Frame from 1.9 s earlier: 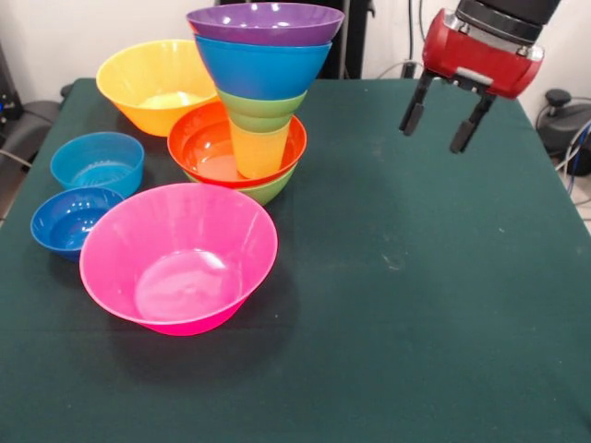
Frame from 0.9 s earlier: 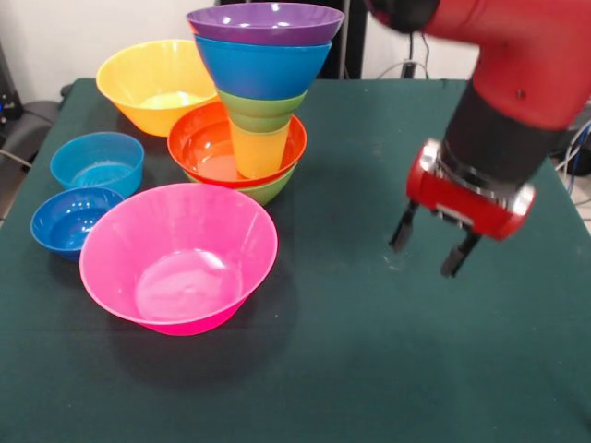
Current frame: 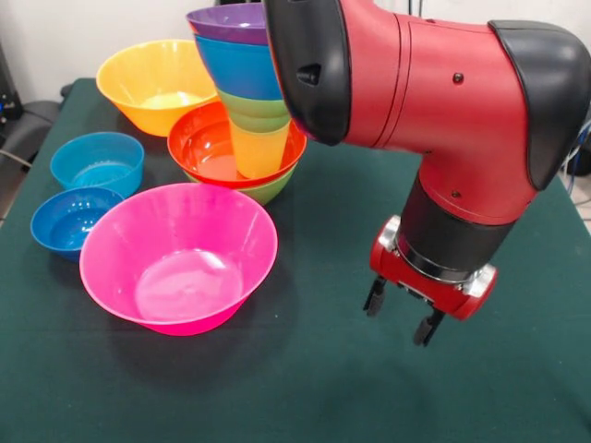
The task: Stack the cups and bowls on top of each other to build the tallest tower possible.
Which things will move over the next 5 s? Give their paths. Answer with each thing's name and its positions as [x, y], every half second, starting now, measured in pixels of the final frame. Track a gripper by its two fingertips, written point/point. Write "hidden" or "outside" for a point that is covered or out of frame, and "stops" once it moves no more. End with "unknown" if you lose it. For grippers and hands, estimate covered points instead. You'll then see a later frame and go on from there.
large pink bowl: [178, 259] [178, 259] [178, 259] [178, 259] [178, 259] [178, 259] [171, 257] [168, 256] [158, 253] [152, 254] [150, 258]
small dark blue bowl: [78, 223] [78, 223] [78, 223] [78, 223] [78, 223] [78, 223] [77, 222] [76, 221] [68, 221] stops
gripper: [415, 340]/[379, 318] [420, 342]/[383, 320] [421, 338]/[383, 316] [379, 332]/[341, 307] [327, 307]/[292, 283] [287, 284]/[257, 261] [236, 295]/[205, 273] [217, 319]/[186, 298] [223, 328]/[194, 308] [235, 332]/[208, 315] [227, 330]/[207, 316]

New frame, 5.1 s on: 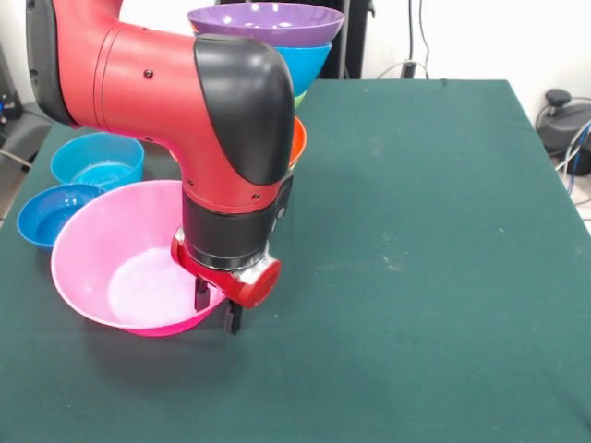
large pink bowl: [150, 258] [148, 261] [148, 260] [147, 258] [145, 258] [141, 257] [141, 254] [152, 254] [158, 244] [142, 232] [143, 189]
gripper: [226, 329]/[208, 316] [221, 323]/[208, 315] [221, 317]/[210, 311] [221, 313]/[211, 307] [215, 310]/[209, 306] [209, 305]/[207, 303] [210, 288]/[210, 288] [235, 282]/[235, 282] [254, 276]/[254, 276] [251, 265]/[251, 265] [259, 221]/[259, 221]

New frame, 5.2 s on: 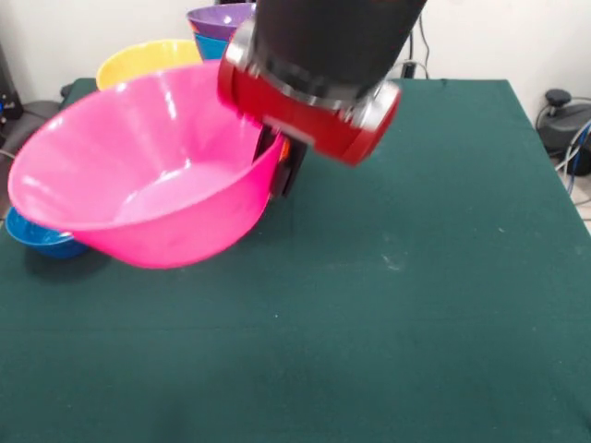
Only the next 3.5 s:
large pink bowl: [148, 164] [167, 54] [189, 3] hidden hidden hidden hidden hidden
gripper: [270, 192]/[270, 192] [306, 71]/[306, 71] outside outside outside outside outside outside

